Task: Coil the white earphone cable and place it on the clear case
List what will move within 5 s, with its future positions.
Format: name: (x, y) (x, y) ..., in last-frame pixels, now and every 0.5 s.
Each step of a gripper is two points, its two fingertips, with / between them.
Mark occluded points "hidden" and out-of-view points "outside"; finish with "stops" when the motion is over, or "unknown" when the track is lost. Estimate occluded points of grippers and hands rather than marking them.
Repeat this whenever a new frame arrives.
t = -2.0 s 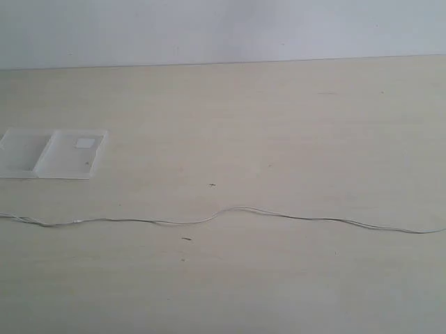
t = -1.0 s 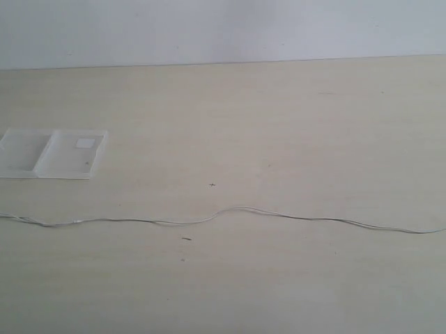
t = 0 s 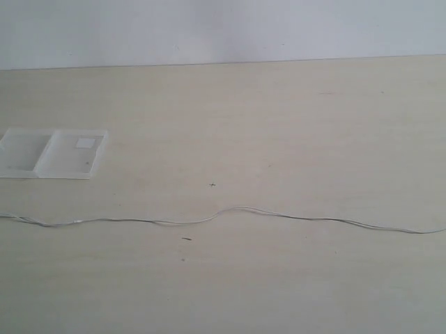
white earphone cable: (215, 216) (215, 216) (215, 216) (215, 216) (215, 216) (215, 216) (215, 216) (215, 216) (215, 206) (210, 173) (187, 119)
robot's right gripper: outside outside (349, 60)/(352, 59) (227, 197)/(230, 178) (223, 256)/(226, 226) (221, 273)/(224, 245) (210, 277)/(213, 248) (213, 280)/(215, 258) (216, 268)/(216, 267) (204, 189)/(205, 188) outside

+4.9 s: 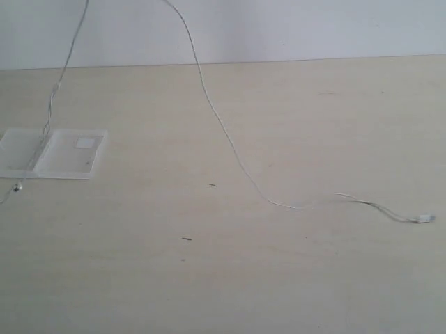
white earphone cable: (188, 118) (183, 122) (180, 115) (186, 113) (204, 119) (222, 124) (227, 126) (210, 127) (207, 131) (220, 133) (230, 133)
robot's left gripper: outside outside outside outside outside outside outside outside outside outside (48, 37)/(49, 37)
robot's right gripper: (151, 38)/(152, 37) outside outside outside outside outside outside outside outside outside outside

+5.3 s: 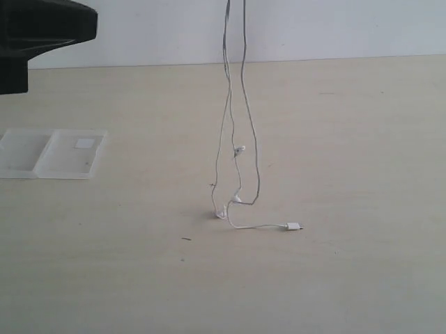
white earphone cable: (238, 132) (233, 132) (232, 130) (229, 129) (229, 128) (232, 128) (232, 127) (232, 127) (232, 125) (225, 120) (217, 115)
robot's left gripper: (85, 22)/(85, 22) (120, 37)/(120, 37) (70, 14)/(71, 15) outside/(114, 16) (134, 45)/(177, 74) (174, 33)/(213, 62) (204, 39)/(247, 86) (222, 46)/(265, 87) (229, 62)/(268, 98) (245, 73)/(250, 77) (223, 60)/(223, 61)

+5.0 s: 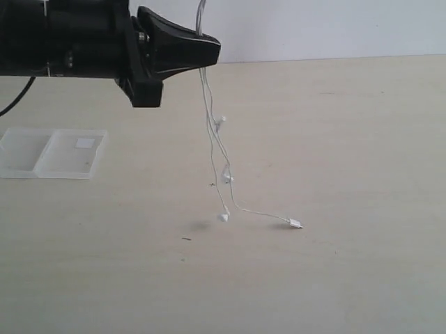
white earphone cable: (217, 115) (184, 99) (165, 97) (147, 94) (129, 91) (111, 89) (110, 94) (108, 92) (106, 86) (108, 84) (108, 82)
robot's left gripper: (223, 60)/(223, 61) (186, 28)/(187, 29) (158, 23)/(159, 24) (108, 7)/(109, 7) (88, 38)/(89, 39) outside outside outside stops
robot's right gripper: outside outside outside (235, 49)/(236, 49) (196, 82)/(197, 82) (221, 121)/(222, 120) (211, 167)/(212, 167) (176, 160)/(177, 160) (160, 144)/(193, 124) (169, 134)/(218, 105) (177, 111)/(228, 84)

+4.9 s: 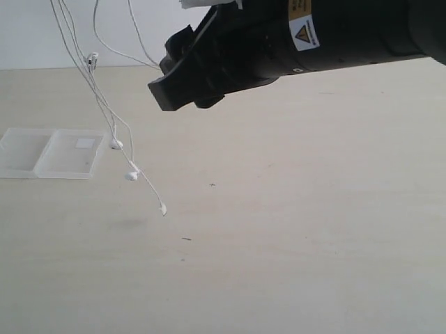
white earphone cable: (110, 82) (98, 79) (109, 83) (103, 82) (107, 82) (101, 81) (107, 82) (100, 80) stops
robot's right gripper: (176, 111)/(228, 85) (177, 110)/(228, 85) (179, 111)/(230, 87) (181, 112)/(231, 88) (182, 112)/(232, 88) (182, 112)/(232, 89) (183, 112)/(233, 89) (183, 116)/(241, 93) (178, 112)/(237, 90) (178, 111)/(236, 89) (234, 12)/(297, 1)

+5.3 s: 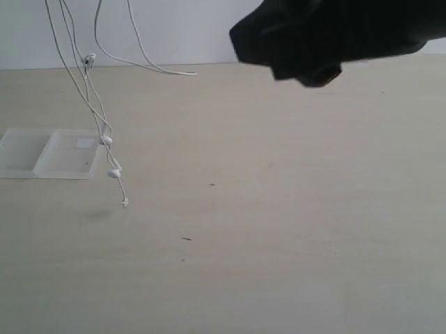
white earphone cable: (102, 81) (104, 85) (105, 86) (109, 88) (108, 88) (105, 86) (104, 84) (105, 83) (106, 82) (105, 79) (105, 77)
robot's right gripper: (243, 72)/(306, 45) (147, 84)/(205, 44) (104, 39)/(170, 9) (103, 32)/(165, 14) (132, 116)/(181, 94) (156, 102)/(207, 75) (126, 105)/(183, 66) (73, 143)/(132, 99) (70, 125)/(138, 90) (68, 115)/(137, 81) (76, 150)/(134, 109)

